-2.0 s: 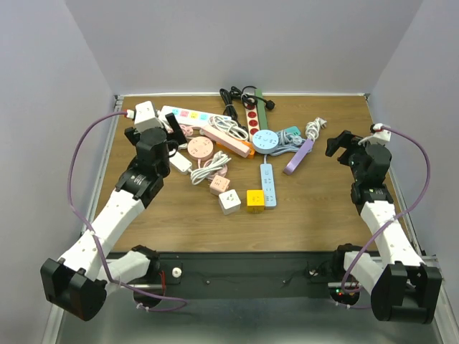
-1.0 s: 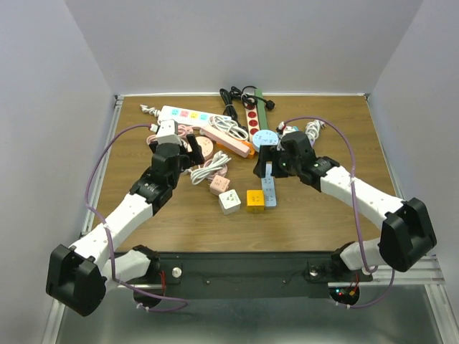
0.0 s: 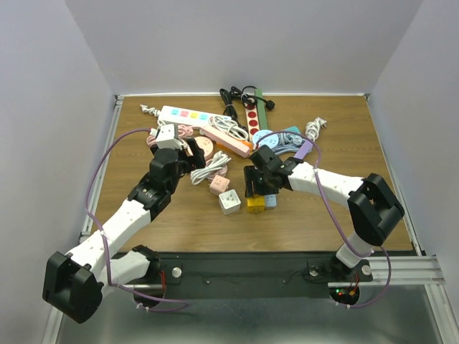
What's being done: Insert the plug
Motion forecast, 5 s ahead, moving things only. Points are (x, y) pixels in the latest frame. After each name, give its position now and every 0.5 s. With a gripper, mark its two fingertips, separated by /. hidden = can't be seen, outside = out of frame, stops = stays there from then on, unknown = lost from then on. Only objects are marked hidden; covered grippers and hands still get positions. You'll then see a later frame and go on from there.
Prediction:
yellow cube adapter: (255, 201) (244, 167) (239, 150) (237, 141) (237, 147) (236, 150) (235, 159) (233, 167) (236, 169) (243, 166) (271, 143)
robot's left gripper: (179, 153)/(202, 150) (200, 153)/(221, 155) (215, 153)/(234, 160) (218, 153)/(236, 159) (224, 150)/(240, 155) (228, 149)/(241, 153) (229, 157)/(240, 163) (226, 160)/(238, 171) (232, 164)/(243, 176) (234, 163)/(246, 175) (236, 165)/(254, 176)
robot's right gripper: (248, 195)/(261, 193) (238, 167)/(253, 165) (231, 143)/(247, 142) (231, 136)/(245, 135) (230, 144)/(244, 143) (229, 146)/(242, 145) (233, 157)/(245, 156) (235, 157)/(247, 157) (232, 167)/(241, 167) (235, 168)/(242, 169) (269, 135)/(278, 139)

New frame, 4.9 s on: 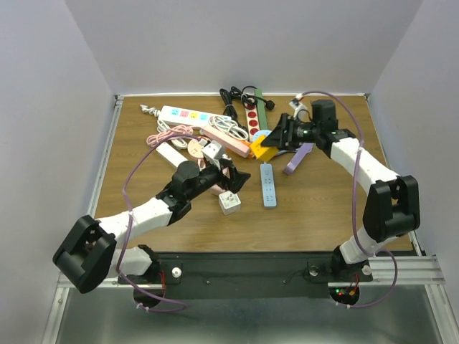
yellow cube adapter: (263, 148) (302, 124) (304, 126) (304, 133) (299, 145) (301, 149) (302, 148) (300, 148) (290, 154) (274, 165) (264, 166)
white cube adapter: (229, 202) (229, 202) (229, 202) (229, 202) (229, 202) (228, 204) (227, 204) (226, 204) (223, 205) (217, 208) (214, 209)
light blue power strip: (268, 186) (268, 186) (268, 186) (268, 186) (269, 186) (271, 186) (270, 187) (269, 187) (264, 185) (252, 181) (247, 179)
robot's left gripper: (232, 161)/(250, 174) (256, 175)/(276, 182) (256, 181)/(276, 188) (262, 182)/(274, 188) (260, 186)/(260, 186) (251, 188)/(271, 196) (259, 194)/(280, 201) (253, 192)/(274, 200) (243, 193)/(264, 200) (226, 191)/(248, 195) (216, 186)/(239, 191)
robot's right gripper: (259, 145)/(267, 147) (297, 119)/(308, 123) (301, 122)/(312, 126) (301, 126)/(312, 130) (295, 142)/(306, 142) (297, 146)/(309, 146) (298, 145)/(310, 145) (297, 145)/(309, 145) (281, 154)/(292, 152) (269, 166)/(280, 161) (259, 165)/(269, 157)

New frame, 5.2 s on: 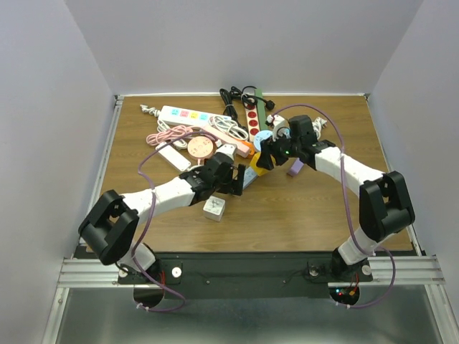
yellow cube adapter: (261, 164) (253, 166) (252, 167) (250, 168) stops
robot's left gripper: (219, 181)/(241, 186) (204, 166)/(225, 167) (198, 165)/(219, 165) (196, 164)/(217, 163) (196, 163)/(217, 162) (196, 163)/(217, 162) (196, 162)/(217, 162) stops
robot's right gripper: (255, 164)/(265, 156) (248, 168)/(257, 159) (246, 169)/(255, 160) (244, 169)/(254, 160) (245, 171)/(255, 161) (245, 171)/(255, 162) (244, 172)/(255, 163) (239, 171)/(251, 164) (241, 176)/(255, 170) (240, 177)/(254, 172) (239, 179)/(254, 175)

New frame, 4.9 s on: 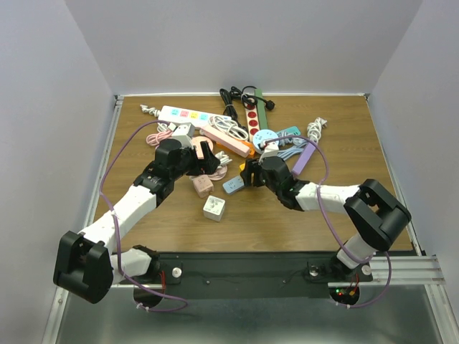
white cube adapter: (214, 209) (214, 209) (214, 209) (214, 209) (214, 209) (214, 209) (214, 209) (225, 204) (233, 180) (235, 178) (236, 175)
robot's left gripper: (199, 161)/(219, 161) (199, 161)/(220, 161) (199, 161)/(219, 162) (200, 170)/(223, 172) (202, 188)/(225, 190) (203, 199)/(226, 201) (205, 206)/(226, 209) (214, 207)/(230, 211) (228, 181)/(240, 178) (230, 179)/(238, 173) (233, 178)/(238, 170)
robot's right gripper: (240, 180)/(254, 176) (238, 179)/(253, 176) (238, 179)/(253, 177) (234, 179)/(250, 177) (244, 197)/(267, 193) (254, 188)/(277, 187) (255, 185)/(279, 183) (257, 177)/(280, 170) (240, 182)/(254, 165) (236, 188)/(247, 167) (235, 189)/(244, 168)

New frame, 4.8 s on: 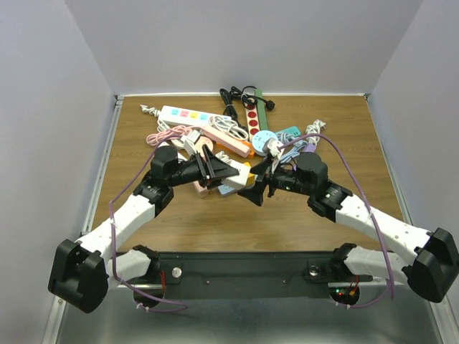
white cube adapter: (236, 175) (236, 175) (236, 175) (239, 175) (247, 176) (250, 181) (259, 180) (266, 180) (267, 180) (267, 180) (269, 176)
pink cube adapter: (203, 186) (203, 186) (203, 186) (203, 186) (203, 186) (203, 186) (203, 186) (200, 188) (197, 190) hidden (179, 190)
robot's left gripper: (233, 178)/(238, 171) (234, 179)/(237, 171) (234, 181)/(236, 173) (232, 179)/(234, 169) (229, 165)/(235, 157) (219, 156)/(233, 154) (228, 168)/(245, 168) (224, 170)/(242, 170) (221, 173)/(239, 172) (214, 184)/(232, 184) (227, 188)/(245, 190)
robot's right gripper: (237, 193)/(246, 172) (231, 188)/(239, 166) (229, 186)/(235, 167) (233, 182)/(240, 167) (243, 179)/(252, 168) (244, 179)/(256, 171) (256, 176)/(270, 171) (262, 173)/(276, 169) stops

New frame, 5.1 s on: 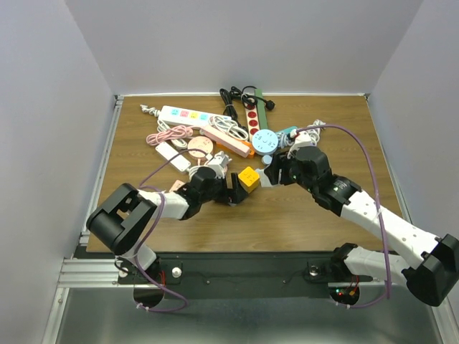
yellow cube adapter: (249, 178) (265, 186) (270, 188) (270, 188) (270, 188) (270, 188) (270, 188) (270, 188) hidden hidden hidden
white cube adapter: (270, 176) (279, 176) (286, 183) (281, 206) (272, 208) stops
light blue power strip: (245, 187) (262, 195) (268, 198) stops
robot's left gripper: (231, 193)/(248, 194) (256, 208)/(272, 212) (249, 204)/(266, 208) (230, 190)/(246, 192) stops
robot's right gripper: (266, 169)/(280, 166) (273, 165)/(289, 164) (280, 174)/(296, 175) (273, 195)/(289, 197) (265, 195)/(281, 197) (266, 196)/(282, 198) (267, 196)/(282, 198) (265, 194)/(281, 197) (261, 197)/(278, 199) stops

